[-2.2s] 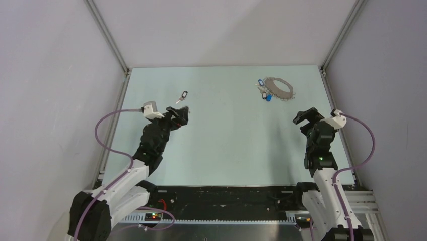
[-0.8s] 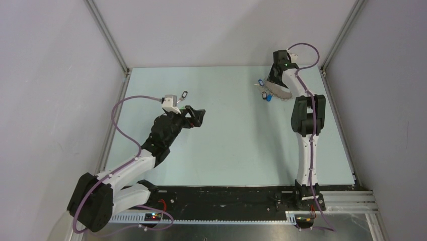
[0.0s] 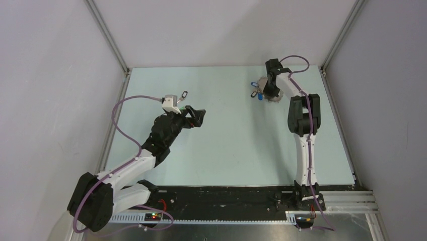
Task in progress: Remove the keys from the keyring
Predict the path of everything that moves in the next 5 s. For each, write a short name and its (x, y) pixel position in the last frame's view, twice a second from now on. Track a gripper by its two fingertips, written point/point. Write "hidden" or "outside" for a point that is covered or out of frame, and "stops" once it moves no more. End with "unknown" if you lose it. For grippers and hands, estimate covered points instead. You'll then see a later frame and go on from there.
large metal keyring with tagged keys: (269, 90) (266, 111) (264, 129) (264, 131) (264, 131) (264, 131) (263, 121) (262, 110) (247, 106) (237, 108) (236, 111)
robot's left gripper: (189, 110)/(204, 110) (190, 110)/(206, 111) (193, 112)/(208, 112) (198, 111)/(212, 112) (199, 111)/(213, 112) (199, 110)/(213, 111) (199, 110)/(213, 111) (198, 109)/(212, 110) (204, 109)/(214, 115) (217, 113)/(224, 125) (219, 116)/(223, 124)
robot's right gripper: (270, 99)/(270, 99) (265, 122)/(265, 122) (256, 135)/(259, 135) (252, 128)/(264, 129) (250, 122)/(265, 121) (252, 130)/(267, 129) (255, 129)/(264, 127) (252, 114)/(262, 110) (238, 111)/(247, 103) (233, 119)/(240, 110) (231, 122)/(237, 112)

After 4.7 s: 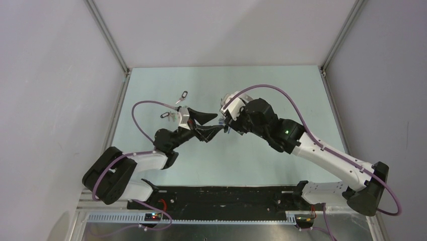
large metal keyring with tagged keys: (236, 110) (236, 112) (238, 112) (240, 110) (231, 113) (216, 119) (199, 124) (192, 119) (190, 115) (223, 121) (224, 131)
robot's left gripper: (218, 115)/(223, 125) (220, 116)/(224, 124) (223, 119)/(225, 124) (225, 121)/(225, 121) (230, 116)/(230, 116) (211, 116)/(211, 116) (203, 113)/(203, 113) (192, 102)/(192, 102) (194, 96)/(194, 96) (218, 103)/(218, 103) (218, 121)/(218, 121)
robot's right gripper: (232, 121)/(238, 111) (231, 123)/(237, 113) (231, 125)/(237, 115) (235, 121)/(242, 111) (243, 127)/(253, 120) (248, 118)/(260, 112) (242, 113)/(253, 106) (240, 111)/(252, 103) (238, 110)/(249, 102) (236, 109)/(245, 102) (233, 124)/(237, 117)

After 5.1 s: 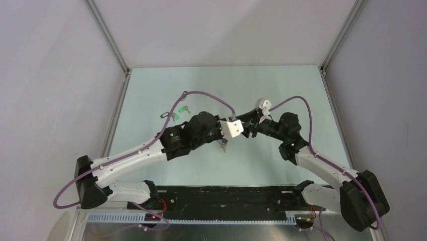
robot's right gripper: (232, 124)/(235, 117) (228, 133)/(228, 126) (227, 133)/(227, 126) (223, 130)/(224, 124) (224, 128)/(224, 128) (228, 126)/(228, 126) (229, 123)/(229, 123) (232, 120)/(232, 120) (226, 127)/(226, 127) (222, 130)/(222, 130) (226, 124)/(226, 124)

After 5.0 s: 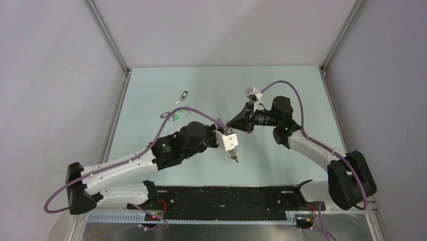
robot's right gripper: (227, 124)/(227, 124) (231, 120)/(231, 119) (233, 122)/(234, 117) (226, 132)/(226, 126) (225, 131)/(225, 127) (224, 129)/(224, 129) (230, 125)/(230, 125) (232, 123)/(232, 123) (231, 127)/(231, 127) (228, 133)/(228, 133) (222, 134)/(222, 134)

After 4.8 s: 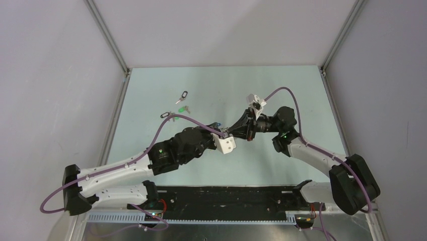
large metal keyring with tagged keys: (223, 136) (223, 132) (221, 134) (216, 132) (220, 132) (219, 136) (219, 133) (221, 132) (220, 137) (217, 138) (216, 138)
robot's right gripper: (224, 133)/(224, 133) (222, 134)/(222, 134) (225, 136)/(225, 134) (224, 131)/(225, 126) (224, 126)/(224, 120) (221, 129)/(221, 124) (219, 128)/(219, 125) (220, 127)/(220, 127) (222, 130)/(222, 130) (217, 129)/(217, 129) (214, 130)/(214, 130)

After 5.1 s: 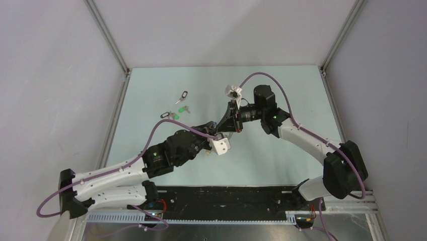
robot's right gripper: (214, 131)/(214, 131) (212, 131)/(212, 131) (210, 132)/(210, 132) (217, 136)/(217, 132) (222, 142)/(222, 136) (223, 136)/(223, 130) (220, 130)/(221, 125) (219, 129)/(220, 122) (220, 128)/(220, 124) stops

